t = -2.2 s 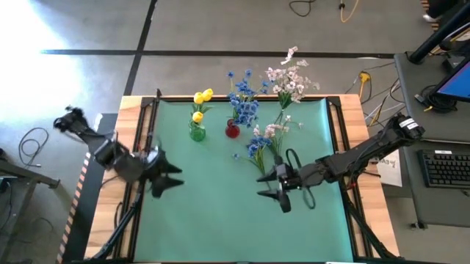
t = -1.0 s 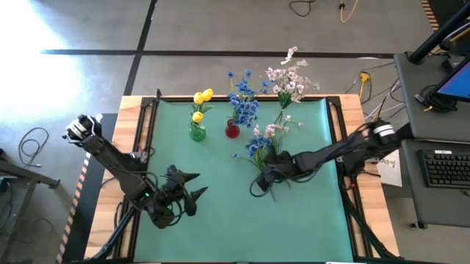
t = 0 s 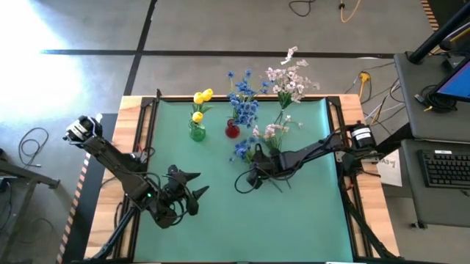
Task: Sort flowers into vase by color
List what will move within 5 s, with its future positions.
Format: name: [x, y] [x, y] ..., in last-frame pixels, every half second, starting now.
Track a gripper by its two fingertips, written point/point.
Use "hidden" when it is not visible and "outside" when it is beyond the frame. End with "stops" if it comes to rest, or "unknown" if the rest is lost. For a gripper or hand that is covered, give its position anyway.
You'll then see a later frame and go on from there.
blue flower bunch: [249, 155] [244, 165] [238, 171] [237, 173] [237, 172] [237, 171] [237, 174] [237, 175] [228, 166] [212, 153] [196, 139]
robot's left gripper: [201, 175]/[209, 186] [202, 175]/[209, 187] [215, 186]/[221, 200] [234, 172]/[241, 185] [242, 174]/[246, 189] [242, 171]/[247, 185] [244, 177]/[245, 181] [245, 178]/[245, 179] [244, 178]/[244, 178] [241, 174]/[241, 174] [216, 147]/[216, 147]
robot's right gripper: [257, 167]/[257, 166] [257, 175]/[257, 174] [245, 185]/[245, 184] [245, 186]/[245, 185] [245, 186]/[245, 185] [245, 186]/[245, 185] [245, 186]/[245, 184] [245, 189]/[245, 182] [247, 193]/[247, 180] [253, 189]/[253, 174] [261, 184]/[261, 169]

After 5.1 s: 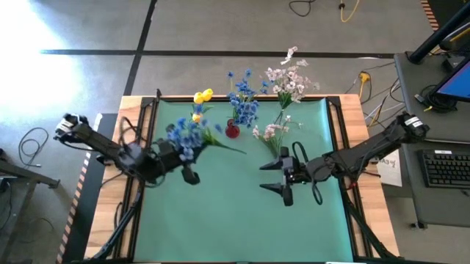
blue flower bunch: [193, 136] [202, 108] [211, 80] [221, 68] [234, 75] [235, 77] [237, 83] [238, 85] [238, 87] [238, 89] [237, 91]
robot's left gripper: [210, 141]/[210, 141] [204, 129]/[204, 129] [211, 86]/[211, 86] [219, 68]/[219, 68] [228, 80]/[228, 80] [227, 81]/[227, 81] [229, 88]/[229, 88] [230, 92]/[230, 92] stops

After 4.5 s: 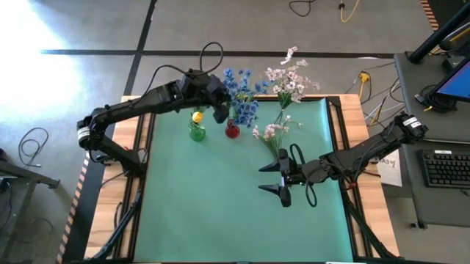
blue flower bunch: [238, 89] [237, 91] [236, 92] [236, 93] [236, 93] [238, 95] [240, 98] stops
robot's left gripper: [230, 96]/[230, 96] [233, 94]/[233, 94] [232, 99]/[232, 99] [232, 99]/[232, 99] [233, 99]/[233, 99] [234, 98]/[235, 100] [231, 96]/[235, 104] [226, 90]/[231, 100] [224, 111]/[227, 125] [216, 145]/[217, 161] [196, 153]/[200, 167]
robot's right gripper: [260, 185]/[260, 171] [260, 185]/[260, 171] [259, 185]/[260, 171] [275, 180]/[271, 162] [274, 183]/[270, 165] [273, 183]/[270, 166] [273, 183]/[270, 166] [273, 183]/[270, 166] [277, 182]/[276, 168] [272, 164]/[277, 153] [253, 125]/[258, 120]

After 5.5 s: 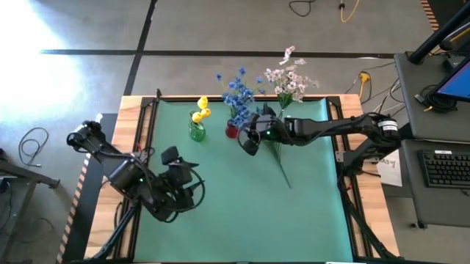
pink flower bunch: [275, 139] [275, 139] [275, 139] [275, 139] [275, 139] [268, 152] [263, 161] [263, 161] [262, 161] [260, 163] [270, 148]
robot's left gripper: [199, 166]/[203, 180] [201, 171]/[206, 184] [213, 183]/[216, 196] [210, 178]/[216, 190] [210, 177]/[216, 188] [210, 175]/[216, 187] [210, 175]/[216, 187] [210, 174]/[216, 185] stops
robot's right gripper: [243, 129]/[245, 126] [260, 141]/[262, 137] [280, 164]/[284, 157] [272, 157]/[280, 149] [274, 163]/[279, 159] [288, 178]/[288, 178] [288, 186]/[290, 181] [272, 178]/[277, 166] [269, 176]/[273, 167] [271, 172]/[271, 172] [275, 166]/[275, 166]

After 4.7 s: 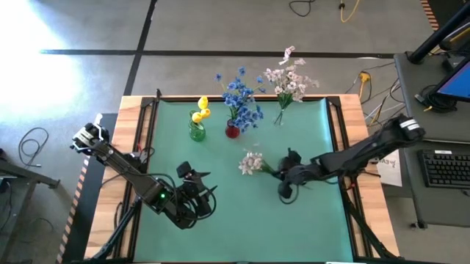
pink flower bunch: [259, 164] [277, 138] [295, 111] [302, 94] [301, 83] [300, 72] [298, 67] [289, 65] [283, 65] stops
robot's left gripper: [211, 174]/[217, 185] [211, 170]/[218, 182] [212, 166]/[219, 177] [212, 164]/[219, 174] [212, 161]/[220, 172] [222, 171]/[228, 183] [224, 170]/[230, 183] [223, 166]/[229, 178] stops
robot's right gripper: [272, 174]/[273, 174] [276, 160]/[276, 159] [291, 130]/[291, 130] [296, 101]/[296, 101] [291, 84]/[291, 84] [290, 86]/[291, 86] [291, 86]/[291, 85] [284, 77]/[284, 77] [280, 78]/[280, 78] stops

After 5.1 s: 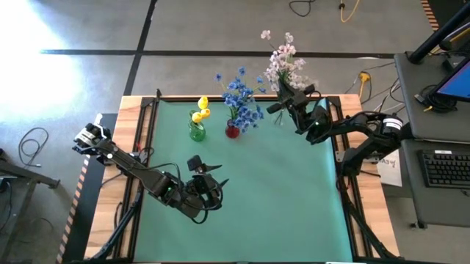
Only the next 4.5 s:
pink flower bunch: [283, 65] [281, 67] [282, 67] [283, 68] [277, 73] [270, 77] stops
robot's right gripper: [280, 79]/[280, 79] [278, 80]/[279, 79] [278, 79]/[280, 78] [276, 82]/[284, 78] [275, 85]/[285, 80] [279, 85]/[291, 79] [277, 89]/[288, 81] [272, 71]/[282, 62] [259, 59]/[272, 48] [253, 65]/[263, 55]

